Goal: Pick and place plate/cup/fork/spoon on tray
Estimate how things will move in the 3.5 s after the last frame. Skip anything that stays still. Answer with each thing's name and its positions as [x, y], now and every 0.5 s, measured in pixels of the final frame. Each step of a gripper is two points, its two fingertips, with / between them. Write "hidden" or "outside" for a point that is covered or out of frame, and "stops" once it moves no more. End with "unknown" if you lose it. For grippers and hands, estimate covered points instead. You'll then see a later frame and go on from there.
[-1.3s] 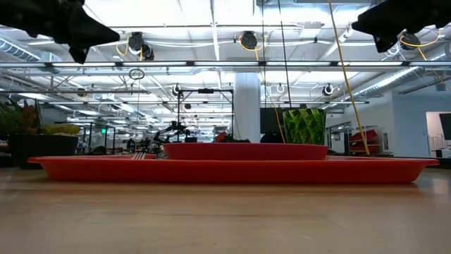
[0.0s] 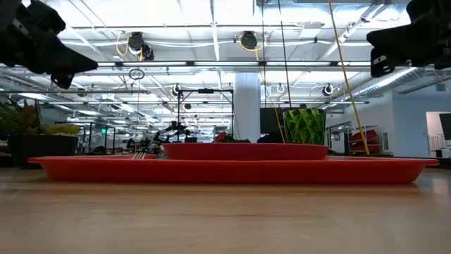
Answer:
robot's left gripper: [97, 68]/[97, 68] [90, 53]/[89, 53] [65, 51]/[64, 50] stops
robot's right gripper: [368, 39]/[368, 39] [361, 46]/[361, 46] stops

